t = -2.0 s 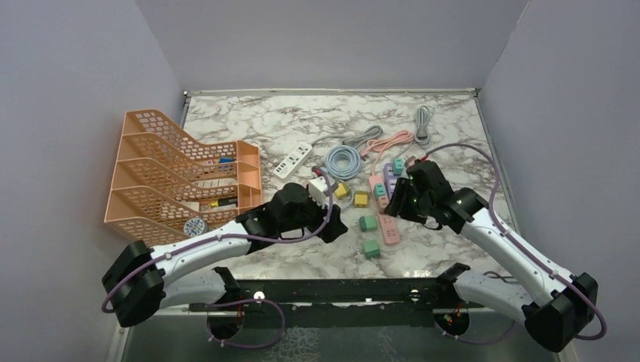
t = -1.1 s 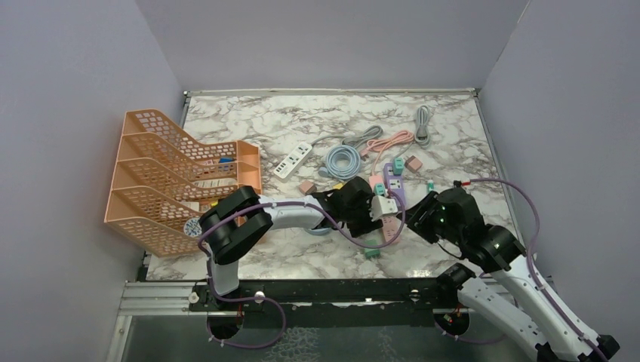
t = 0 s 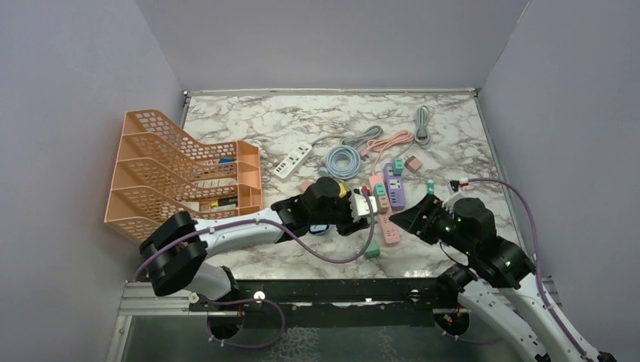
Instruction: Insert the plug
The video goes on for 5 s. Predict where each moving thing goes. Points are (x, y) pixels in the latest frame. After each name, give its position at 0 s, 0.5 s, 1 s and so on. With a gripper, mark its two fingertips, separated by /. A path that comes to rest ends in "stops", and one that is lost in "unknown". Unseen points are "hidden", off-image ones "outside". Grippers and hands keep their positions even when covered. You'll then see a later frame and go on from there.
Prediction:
green plug adapter: hidden (371, 214) (368, 214) (369, 214) (379, 214) hidden hidden hidden hidden hidden (387, 218)
robot's left gripper: (367, 212)/(370, 225) (370, 210)/(372, 225) (370, 210)/(372, 225) (352, 196)/(366, 224) (301, 215)/(328, 219) (293, 214)/(318, 220) (294, 213)/(318, 221) (298, 211)/(323, 219) (295, 206)/(320, 213) stops
robot's right gripper: (391, 217)/(403, 224) (374, 222)/(384, 225) (369, 216)/(375, 219) (370, 214)/(376, 215) (381, 212)/(388, 212) (386, 210)/(394, 210) (392, 214)/(399, 215) (389, 218)/(396, 219) (389, 218)/(396, 219) (388, 215)/(395, 215) (385, 215)/(393, 215)

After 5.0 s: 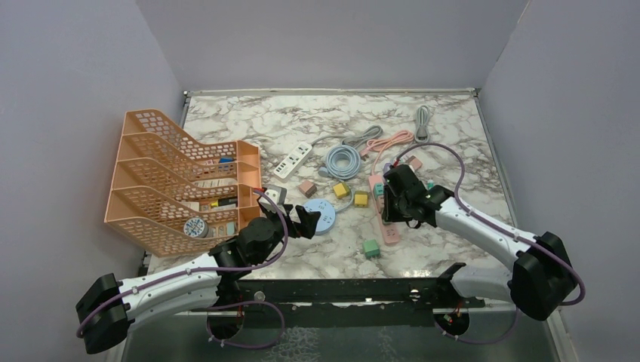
robot's left gripper: (293, 205)/(319, 211) (293, 203)/(319, 210) (293, 203)/(319, 211) (293, 204)/(319, 211) (293, 204)/(319, 211) (294, 199)/(321, 206) (298, 190)/(326, 196) (296, 162)/(327, 167) (293, 157)/(325, 163) (306, 171)/(332, 181) (324, 193)/(342, 203)
robot's right gripper: (385, 215)/(393, 215) (382, 215)/(395, 215) (384, 214)/(398, 215) (385, 218)/(394, 218) (384, 222)/(393, 221) (379, 214)/(392, 213) (368, 229)/(383, 228) (364, 252)/(381, 249) (363, 250)/(375, 248) (347, 213)/(358, 208) (330, 211)/(338, 202)

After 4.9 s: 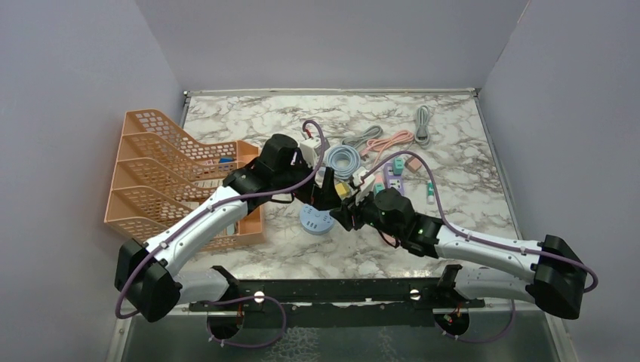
green plug adapter: hidden hidden (331, 205) (317, 206) (305, 206) hidden hidden hidden hidden hidden (310, 210)
robot's left gripper: (323, 191)/(342, 203) (327, 203)/(337, 206) (330, 204)/(335, 206) (312, 199)/(318, 202) (302, 199)/(308, 203) (304, 201)/(310, 205) (304, 202)/(310, 205) (306, 202)/(312, 206) (307, 204)/(313, 207) (309, 204)/(317, 207) (303, 193)/(319, 199)
robot's right gripper: (331, 211)/(340, 202) (327, 212)/(335, 202) (325, 211)/(334, 202) (331, 216)/(344, 207) (343, 211)/(357, 213) (352, 211)/(364, 216) stops

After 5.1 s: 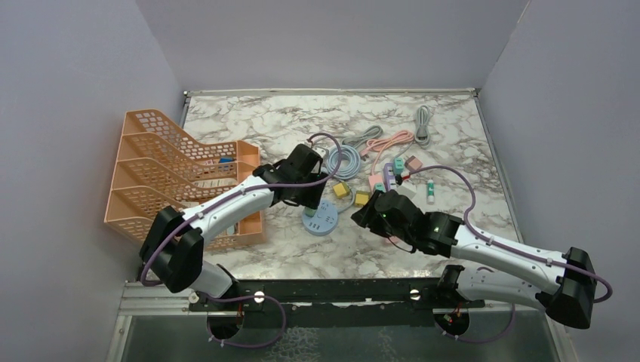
yellow plug adapter: (341, 190) (341, 190) (341, 190) (344, 188) (341, 187) (341, 187) hidden hidden hidden hidden (331, 181)
round blue power socket: (320, 217) (320, 217) (324, 212) (326, 205) (316, 212) stops
robot's left gripper: (303, 196)/(318, 202) (308, 209)/(314, 212) (310, 208)/(316, 210) (314, 198)/(320, 200) (302, 207)/(311, 211) (290, 183)/(308, 188) (270, 161)/(292, 162) (271, 161)/(292, 162) (272, 161)/(293, 162) (279, 173)/(303, 174) (313, 185)/(330, 187)
robot's right gripper: (353, 215)/(365, 221) (356, 218)/(367, 223) (356, 219)/(367, 224) (355, 217)/(367, 222) (354, 217)/(366, 221) (342, 206)/(357, 212) (336, 182)/(353, 183) (336, 192)/(352, 184) (333, 189)/(345, 183) (331, 175)/(344, 172) (328, 174)/(340, 180)

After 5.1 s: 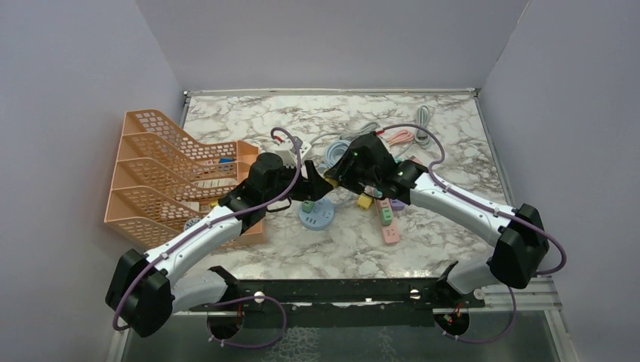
yellow plug adapter: (331, 181) hidden hidden (348, 173) (349, 180) (349, 182) (348, 185) (331, 199) hidden hidden hidden
robot's left gripper: (317, 184)/(332, 186) (333, 180)/(338, 181) (335, 175)/(341, 177) (343, 177)/(349, 178) (343, 184)/(348, 185) (340, 182)/(350, 183) (342, 186)/(347, 187) (323, 193)/(329, 195) (320, 207)/(326, 209) stops
robot's right gripper: (327, 174)/(338, 182) (331, 175)/(341, 183) (342, 167)/(362, 170) (354, 188)/(372, 167) (340, 192)/(347, 179) (338, 192)/(342, 178) (338, 196)/(342, 181) (344, 202)/(358, 182) (361, 194)/(376, 194) (366, 194)/(382, 196) (369, 196)/(384, 199)

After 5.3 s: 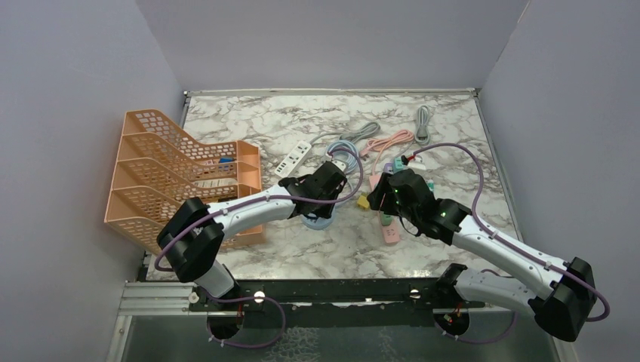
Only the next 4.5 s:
yellow plug adapter: (364, 201) (364, 201) (364, 201) (364, 201) (364, 201) (364, 201) hidden hidden hidden (347, 180)
robot's left gripper: (322, 207)/(329, 210) (323, 208)/(330, 211) (327, 209)/(333, 211) (320, 202)/(338, 208) (308, 173)/(328, 177) (299, 176)/(319, 177) (296, 174)/(317, 174) (296, 174)/(317, 174) (308, 177)/(329, 174) (335, 180)/(349, 177)
robot's right gripper: (369, 196)/(384, 199) (370, 197)/(385, 200) (370, 198)/(385, 201) (372, 197)/(388, 200) (359, 193)/(375, 196) (356, 195)/(372, 200) (356, 201)/(372, 206) (358, 200)/(370, 202) (343, 184)/(353, 178) (341, 188)/(348, 174)

